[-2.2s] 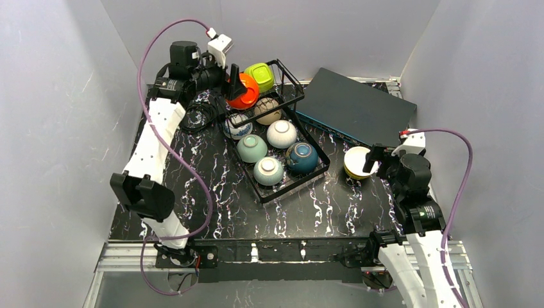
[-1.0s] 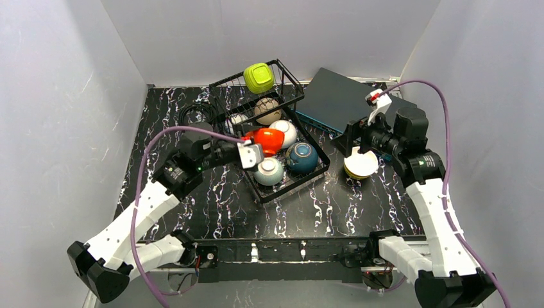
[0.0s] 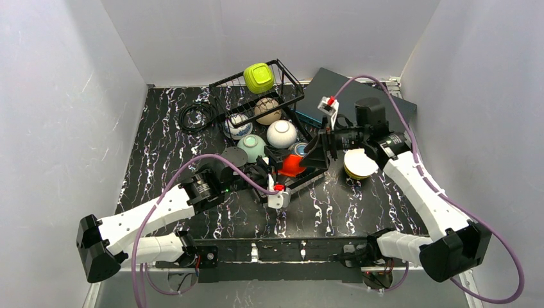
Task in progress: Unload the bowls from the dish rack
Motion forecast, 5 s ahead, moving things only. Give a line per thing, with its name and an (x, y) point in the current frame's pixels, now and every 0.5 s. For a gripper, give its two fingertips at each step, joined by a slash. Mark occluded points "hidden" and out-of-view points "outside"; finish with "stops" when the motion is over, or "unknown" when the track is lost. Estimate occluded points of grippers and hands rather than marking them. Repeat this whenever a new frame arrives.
orange bowl: (292, 166) (295, 167) (299, 165) (313, 161) (337, 155) (353, 154) (367, 156) (366, 157) (363, 160) stops
robot's left gripper: (292, 154)/(289, 172) (293, 156)/(291, 174) (292, 157)/(290, 177) (285, 146)/(285, 173) (265, 139)/(275, 166) (224, 138)/(247, 155) (205, 149)/(231, 157) (198, 150)/(225, 157) stops
robot's right gripper: (298, 163)/(303, 150) (293, 168)/(294, 162) (293, 171)/(293, 170) (302, 167)/(303, 166) (321, 155)/(323, 155) (340, 154)/(342, 154) (352, 153)/(354, 153) (351, 153)/(353, 153) (351, 153)/(352, 154) (347, 152)/(356, 154) (346, 153)/(357, 155)

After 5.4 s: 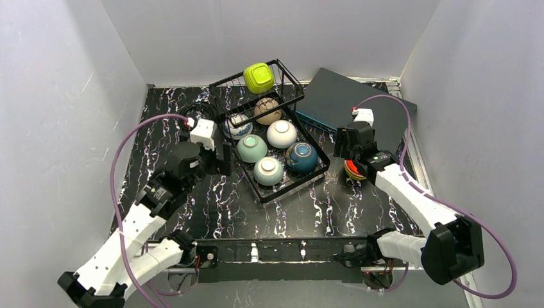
robot's left gripper: (206, 148)/(232, 155) (207, 130)/(235, 135) (198, 139)/(226, 144) (199, 148)/(226, 154) stops
robot's right gripper: (338, 146)/(358, 148) (326, 129)/(351, 127) (307, 108)/(331, 98) (282, 88)/(304, 72) (258, 88)/(276, 69) (253, 91)/(269, 71) (255, 91)/(269, 70) (257, 89)/(269, 70) (258, 87)/(268, 74) (264, 83)/(270, 74) (266, 82)/(278, 69)

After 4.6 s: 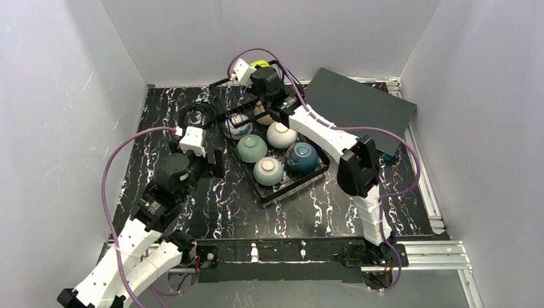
lime green square bowl with white inside: (260, 74) hidden hidden (259, 76) (260, 77) (261, 78) (263, 79) (268, 85) (273, 92) stops
black wire dish rack: (269, 130) (269, 130) (269, 130) (269, 130) (269, 131) (269, 133) (269, 134) (271, 141) (274, 148) stops
blue and white patterned bowl: (238, 127) (238, 127) (238, 127) (238, 127) (238, 127) (239, 127) (239, 128) (243, 132) (246, 136) stops
tan bowl: (267, 111) (267, 111) (267, 111) (267, 111) (268, 112) (269, 113) (270, 114) (275, 120) (280, 126) stops
white round bowl: (281, 134) (281, 134) (281, 134) (281, 134) (282, 135) (282, 137) (282, 139) (285, 146) (288, 153) stops
sage green bowl: (252, 148) (252, 148) (252, 148) (252, 148) (251, 149) (251, 150) (251, 151) (252, 156) (254, 163) stops
pale celadon bowl: (269, 171) (269, 171) (269, 171) (269, 171) (268, 172) (266, 174) (265, 175) (265, 182) (264, 190) stops
dark blue bowl: (301, 158) (301, 158) (301, 158) (301, 158) (300, 160) (300, 162) (299, 164) (300, 173) (302, 183) stops
robot's right gripper: (264, 83)/(271, 74) (270, 79)/(284, 66) (306, 90)/(327, 80) (322, 135)/(343, 128) (320, 150)/(335, 145) (323, 159)/(326, 158) (322, 165)/(322, 165) (321, 181)/(321, 180) (325, 189)/(326, 189) (324, 177)/(338, 174) (320, 129)/(346, 122)

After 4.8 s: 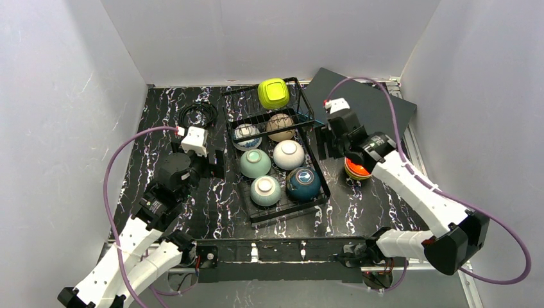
robot's right gripper: (320, 150)/(343, 144) (313, 116)/(340, 107) (282, 101)/(307, 87) (261, 103)/(282, 85) (257, 107)/(275, 88) (262, 108)/(277, 89) (265, 106)/(279, 88) stops

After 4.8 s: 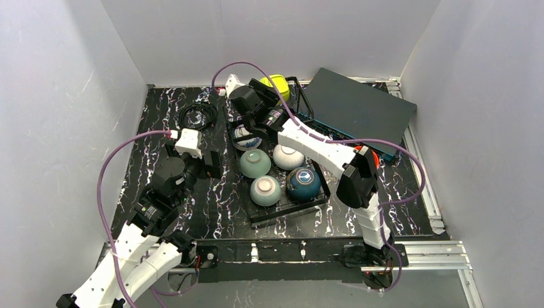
lime green square bowl with white inside: (275, 89) (275, 88) (288, 93) (291, 101) (286, 110) (275, 120) (268, 126) (266, 130) (265, 139) (265, 153) (270, 158)
robot's left gripper: (194, 148)/(221, 154) (194, 148)/(221, 154) (197, 148)/(224, 154) (205, 139)/(231, 145) (226, 132)/(248, 136) (241, 126)/(256, 126) (252, 129)/(261, 128) (258, 129)/(258, 129) (249, 136)/(249, 136) (251, 147)/(251, 147) (256, 151)/(256, 151)
robot's right gripper: (266, 102)/(275, 89) (266, 100)/(278, 88) (280, 106)/(295, 96) (286, 112)/(302, 105) (282, 123)/(296, 116) (276, 132)/(287, 125) (273, 137)/(280, 129) (273, 141)/(279, 133) (275, 147)/(288, 137) (284, 150)/(303, 142) (285, 157)/(301, 151)

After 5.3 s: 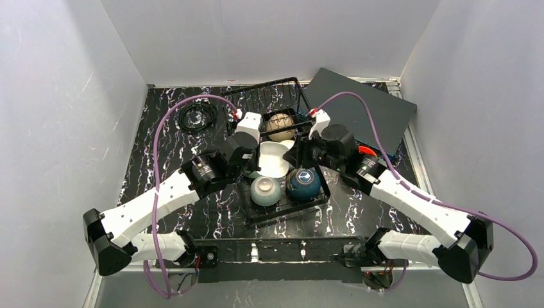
lime green square bowl with white inside: (272, 159) (280, 161) (303, 164) (334, 158) (363, 155) (363, 159) (364, 159) stops
robot's left gripper: (258, 152)/(258, 152) (262, 153)/(266, 154) (243, 150)/(268, 159) (210, 145)/(238, 153) (187, 149)/(217, 153) stops
robot's right gripper: (283, 156)/(292, 153) (291, 156)/(291, 156) (315, 163)/(315, 162) (349, 158)/(350, 158) (378, 159)/(378, 159) (376, 164)/(376, 164) (372, 160)/(379, 164) (376, 158)/(386, 163) (382, 162)/(385, 163) (380, 162)/(384, 164) (363, 150)/(380, 155)

